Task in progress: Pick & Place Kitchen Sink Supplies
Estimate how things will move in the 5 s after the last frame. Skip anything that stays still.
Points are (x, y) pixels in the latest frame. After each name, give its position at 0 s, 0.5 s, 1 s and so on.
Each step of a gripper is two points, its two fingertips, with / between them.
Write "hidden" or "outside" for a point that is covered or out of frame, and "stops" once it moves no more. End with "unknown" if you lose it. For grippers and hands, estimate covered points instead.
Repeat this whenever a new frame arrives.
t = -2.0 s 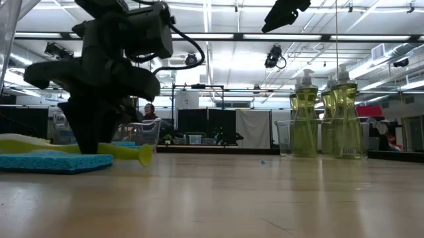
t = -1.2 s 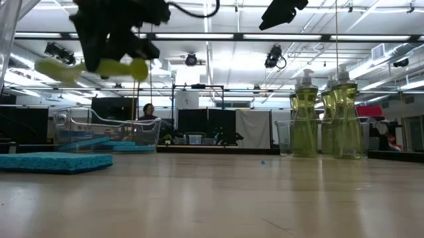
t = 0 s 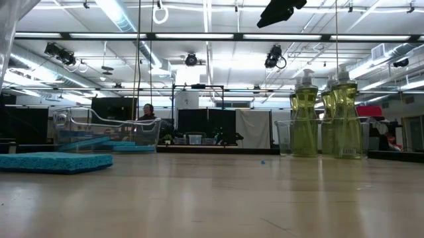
robot's left gripper: outside outside outside outside outside outside (96, 50)/(72, 35) (111, 91)/(95, 82) (118, 116)/(98, 107) (124, 119)/(94, 108) (113, 155)/(82, 146)

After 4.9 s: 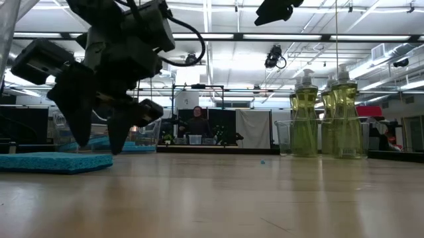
blue sponge: (53, 163) (48, 163) (44, 159) (58, 139) (85, 114) (98, 104) (111, 95) (112, 123) (113, 135) stops
robot's left gripper: (115, 151)/(84, 143) (104, 160)/(76, 151) (80, 166)/(77, 165) (99, 147)/(98, 147) (130, 107)/(130, 107) (137, 88)/(137, 88) (123, 91)/(123, 91) (113, 93)/(113, 93) (115, 93)/(118, 95) (148, 86)/(152, 81) (169, 45)/(169, 45)
robot's right gripper: (257, 15)/(256, 25) (257, 15)/(256, 25) (257, 15)/(256, 24) (257, 14)/(256, 24) (256, 14)/(255, 23) (255, 15)/(255, 24) (254, 15)/(255, 24) (254, 18)/(256, 26) (254, 18)/(256, 26) (246, 20)/(248, 29) (232, 12)/(235, 23)

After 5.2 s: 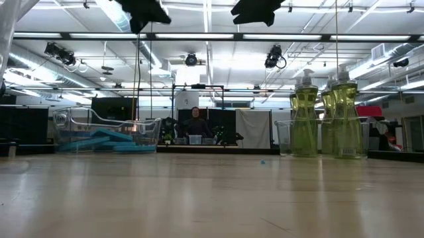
robot's left gripper: (170, 25)/(170, 24) outside outside outside stops
robot's right gripper: (232, 14)/(234, 23) (230, 13)/(230, 14) outside outside outside outside (256, 4)/(256, 4) (298, 40)/(298, 41) (320, 60)/(319, 61) (344, 65)/(343, 65) (352, 50)/(351, 50)

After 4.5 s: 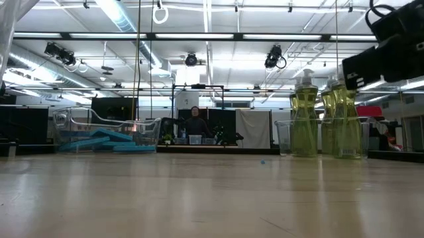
robot's left gripper: outside outside outside outside outside outside outside outside (100, 1)/outside (109, 30)/(108, 28) (111, 59)/(110, 57)
robot's right gripper: (344, 65)/(343, 65) (352, 50)/(351, 50) (343, 54)/(342, 55) stops

